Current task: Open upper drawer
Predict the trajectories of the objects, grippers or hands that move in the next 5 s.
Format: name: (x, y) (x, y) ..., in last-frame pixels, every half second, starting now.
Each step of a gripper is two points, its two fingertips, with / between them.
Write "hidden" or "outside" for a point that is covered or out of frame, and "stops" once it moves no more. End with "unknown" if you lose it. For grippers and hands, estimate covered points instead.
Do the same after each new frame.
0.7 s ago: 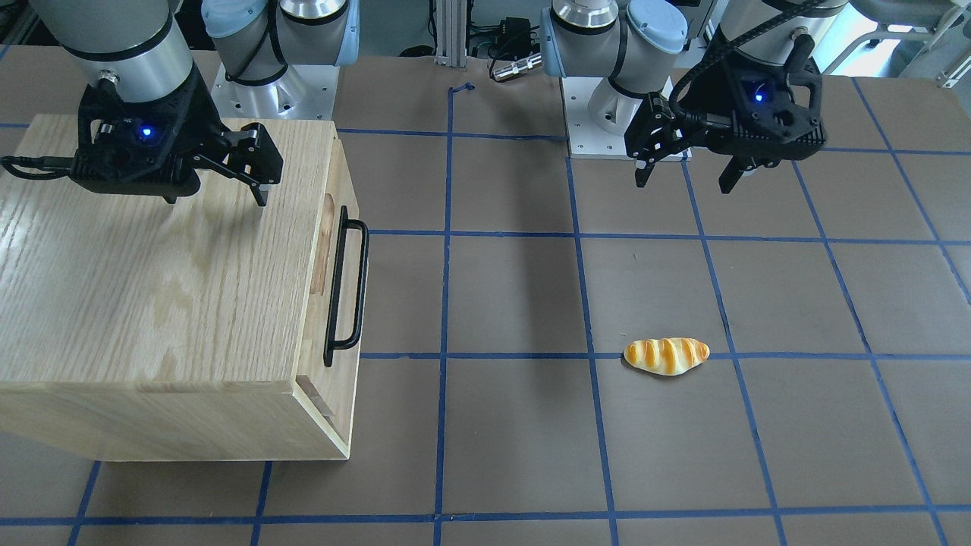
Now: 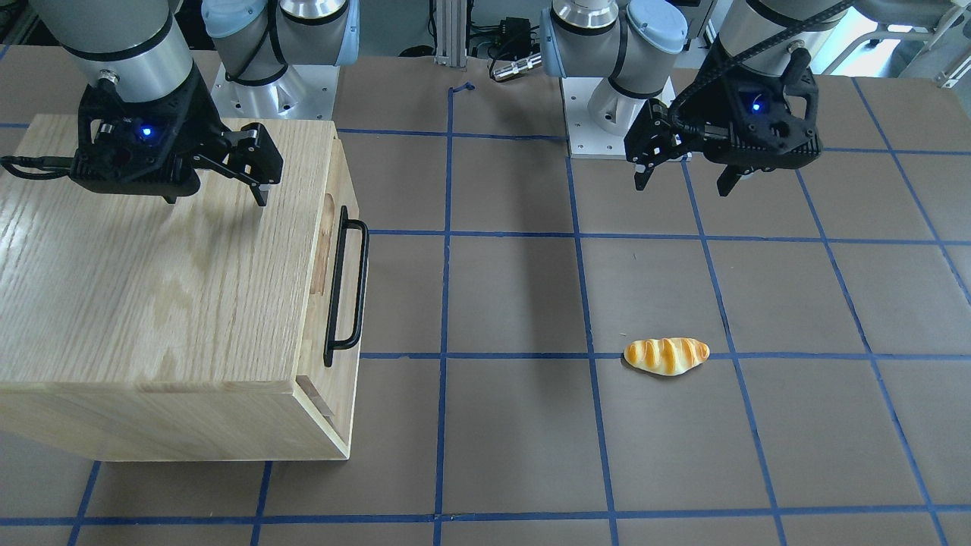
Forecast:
wooden drawer with black handle: (238, 282) (238, 282) (238, 282) (238, 282) (238, 282) (238, 282) (239, 282) (241, 282) (242, 282) (260, 282) (292, 282)
robot's left gripper: (716, 190)/(641, 186) (711, 200)/(638, 195) (702, 233)/(631, 232) (612, 265)/(542, 264) (484, 278)/(416, 271) (431, 283)/(363, 274) (418, 286)/(351, 278) (412, 287)/(346, 279) (417, 292)/(351, 283) (438, 296)/(371, 288) (470, 307)/(404, 301)

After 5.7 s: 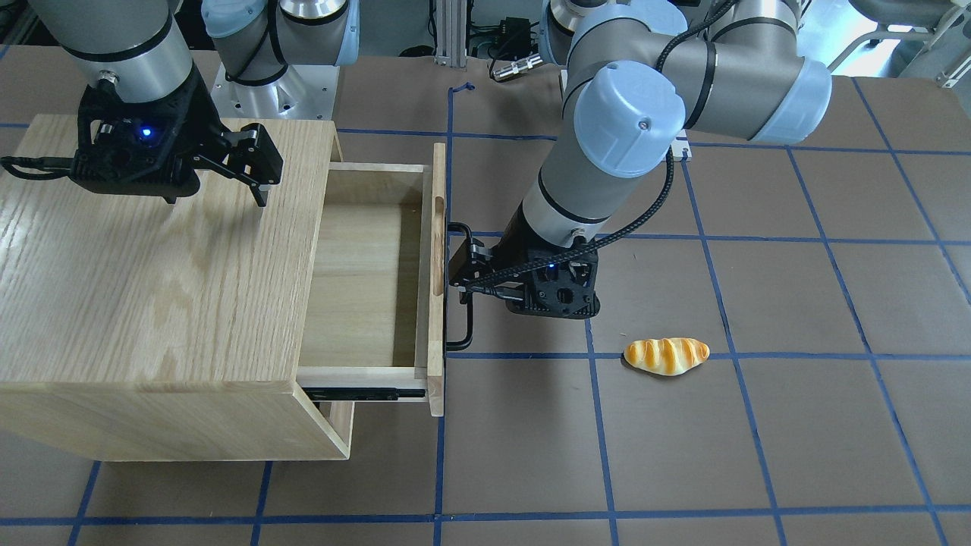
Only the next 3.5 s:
wooden drawer with black handle: (338, 282) (363, 282) (388, 282) (413, 282) (426, 282) stops
robot's left gripper: (530, 304)/(465, 298) (554, 296)/(490, 290) (574, 295)/(510, 288) (605, 290)/(542, 283) (647, 268)/(581, 263) (723, 189)/(648, 188) (718, 181)/(640, 179) (722, 188)/(643, 187)

